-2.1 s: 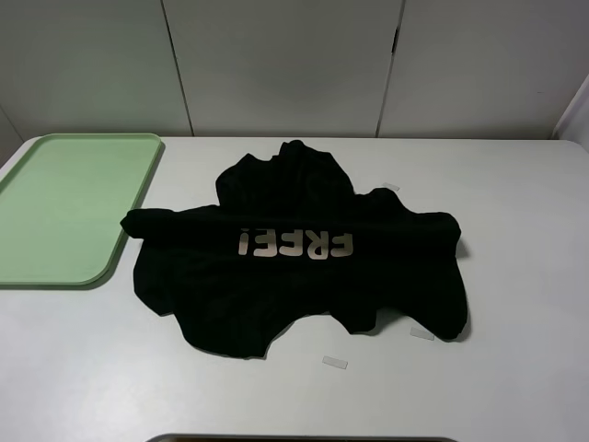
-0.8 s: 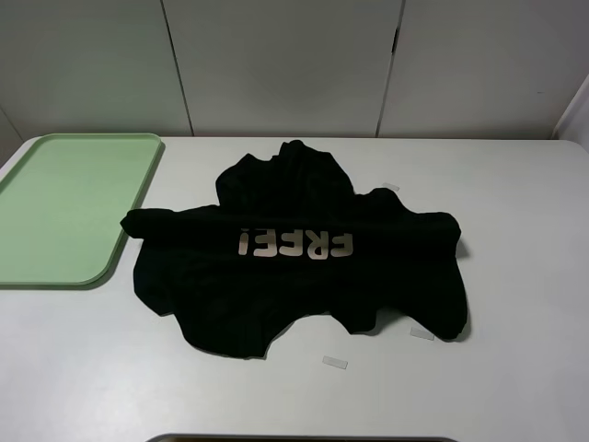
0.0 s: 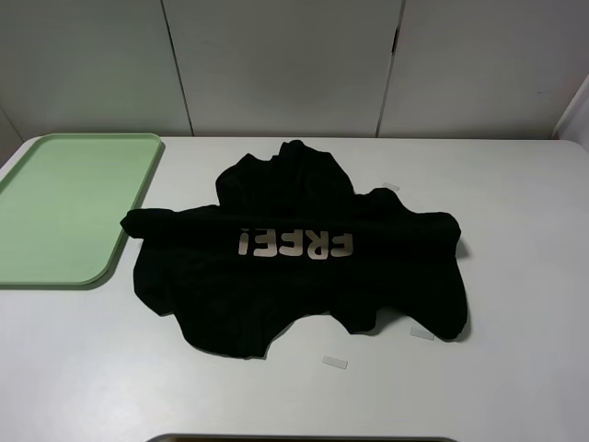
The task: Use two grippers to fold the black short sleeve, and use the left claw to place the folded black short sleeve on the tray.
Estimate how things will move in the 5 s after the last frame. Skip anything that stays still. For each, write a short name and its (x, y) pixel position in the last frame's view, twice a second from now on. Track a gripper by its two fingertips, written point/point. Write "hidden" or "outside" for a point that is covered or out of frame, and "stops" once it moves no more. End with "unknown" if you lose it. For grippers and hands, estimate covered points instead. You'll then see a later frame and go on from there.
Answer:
left gripper: outside outside (52, 235)/(33, 114) (42, 300)/(34, 227) (82, 268)/(81, 213) (119, 250)/(125, 207) (128, 242)/(136, 203) (131, 243)/(140, 208) (139, 250)/(149, 216) (146, 246)/(153, 218) (148, 245)/(154, 220)
right gripper: outside outside (433, 208)/(473, 124) (429, 240)/(442, 176) (434, 241)/(440, 186) (436, 230)/(433, 183) (431, 239)/(429, 195) (420, 256)/(418, 211) (425, 260)/(422, 216) (452, 252)/(445, 214) (448, 258)/(444, 223)

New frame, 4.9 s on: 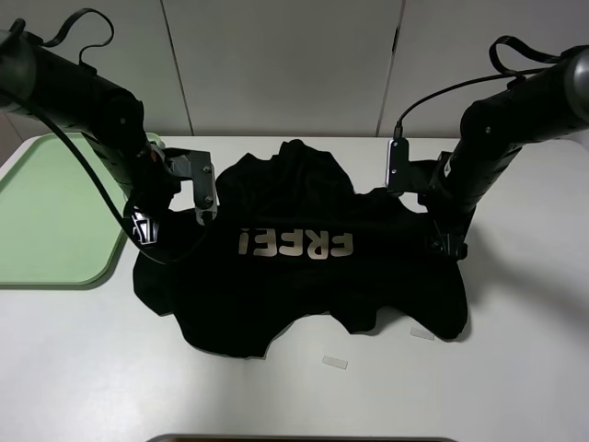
black short-sleeve shirt: (293, 252) (293, 252) (293, 252) (294, 251) (294, 251) (294, 252) (294, 253) (298, 234) (306, 193) (310, 154) (304, 111)
left gripper: (147, 245)/(154, 218) (151, 243)/(155, 227) (152, 242)/(156, 231) (155, 247)/(158, 235) (153, 254)/(156, 244) (148, 254)/(152, 246) (148, 239)/(153, 232) (136, 214)/(141, 206) (113, 184)/(118, 178) (87, 154)/(93, 148) (53, 111)/(60, 105)
right gripper: (448, 258)/(444, 221) (447, 257)/(444, 235) (447, 257)/(445, 245) (447, 257)/(445, 247) (447, 258)/(445, 248) (446, 258)/(444, 249) (443, 252)/(441, 243) (458, 228)/(455, 219) (485, 188)/(481, 180) (512, 153)/(507, 145) (545, 77)/(539, 69)

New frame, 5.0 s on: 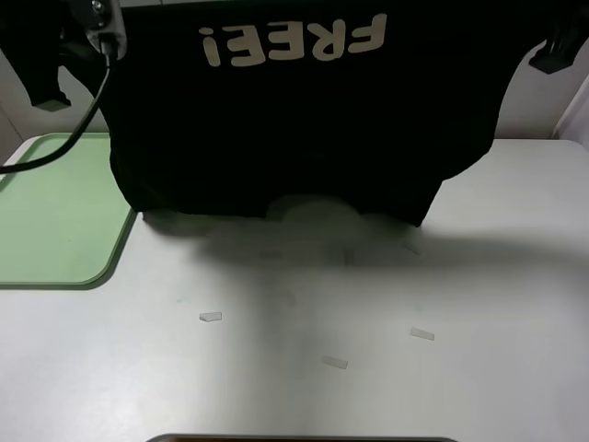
black short-sleeve shirt: (304, 108) (299, 78) (306, 84) (316, 98) (318, 130) (318, 158) (320, 175) (327, 176) (327, 167) (326, 179) (324, 195)
left gripper: (51, 108)/(57, 101) (33, 18)/(40, 11) outside outside outside outside outside (101, 136)/(108, 131) (161, 149)/(168, 145) (175, 172)/(180, 167) (177, 189)/(182, 185)
right gripper: (548, 71)/(541, 63) outside outside outside outside outside outside (550, 91)/(544, 84) (497, 108)/(492, 102) (472, 127)/(468, 121) (470, 155)/(467, 148)

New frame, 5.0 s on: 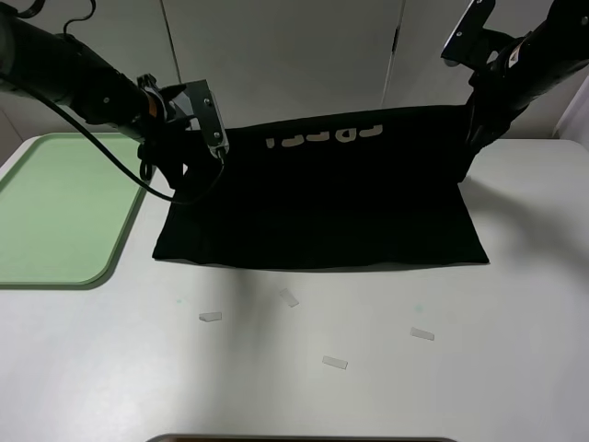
black short-sleeve shirt: (324, 193) (323, 209) (322, 218) (320, 221) (318, 224) stops
left gripper: (177, 188)/(182, 183) (177, 208)/(182, 202) (178, 220)/(183, 214) (170, 212)/(175, 198) (156, 194)/(160, 168) (139, 175)/(142, 137) (39, 103)/(46, 88) outside outside outside outside
right gripper: (470, 153)/(467, 146) (472, 176)/(468, 169) (475, 189)/(469, 182) (475, 185)/(473, 170) (474, 175)/(477, 145) (473, 165)/(483, 121) (494, 156)/(558, 117) (494, 162)/(567, 137) (488, 160)/(561, 138) (487, 158)/(559, 137) (484, 152)/(558, 132)

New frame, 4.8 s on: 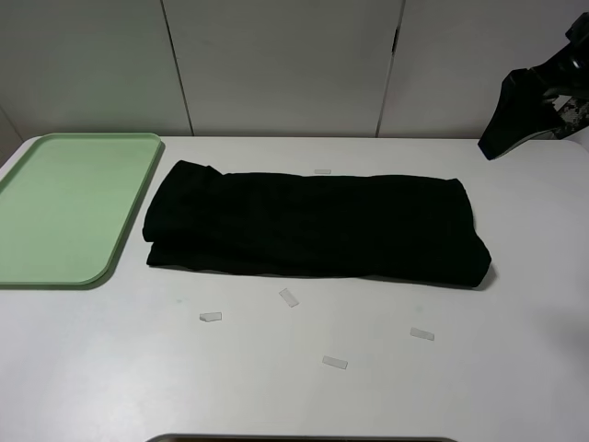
black short-sleeve shirt: (315, 226) (315, 226) (315, 226) (315, 226) (315, 226) (315, 226) (315, 226) (319, 225) (337, 224) (391, 217) (440, 205)
right gripper: (486, 157)/(559, 136) (480, 144)/(556, 126) (458, 158)/(528, 141) (465, 192)/(519, 189) (454, 219)/(502, 219) (449, 226)/(495, 225) (454, 229)/(475, 228) (456, 229)/(466, 228) (473, 217)/(481, 216) (526, 179)/(533, 177) (566, 138)/(574, 136)

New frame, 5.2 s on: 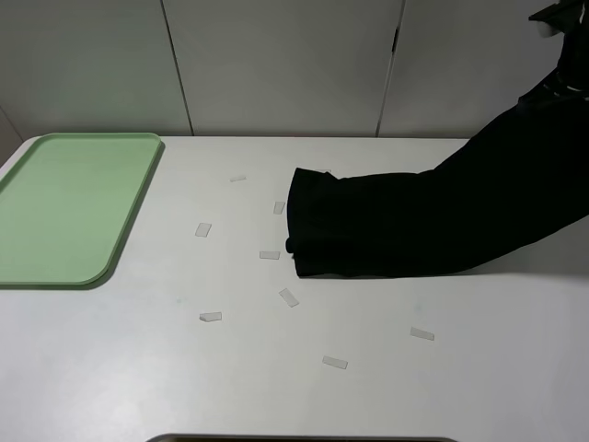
black short-sleeve shirt: (453, 201) (436, 217) (416, 222) (403, 221) stops
right gripper: (575, 126)/(583, 124) (531, 161)/(539, 160) (477, 179)/(485, 178) (428, 185)/(485, 177) (432, 163)/(503, 146) (454, 100)/(539, 82) (531, 163)/(579, 154) outside outside outside outside

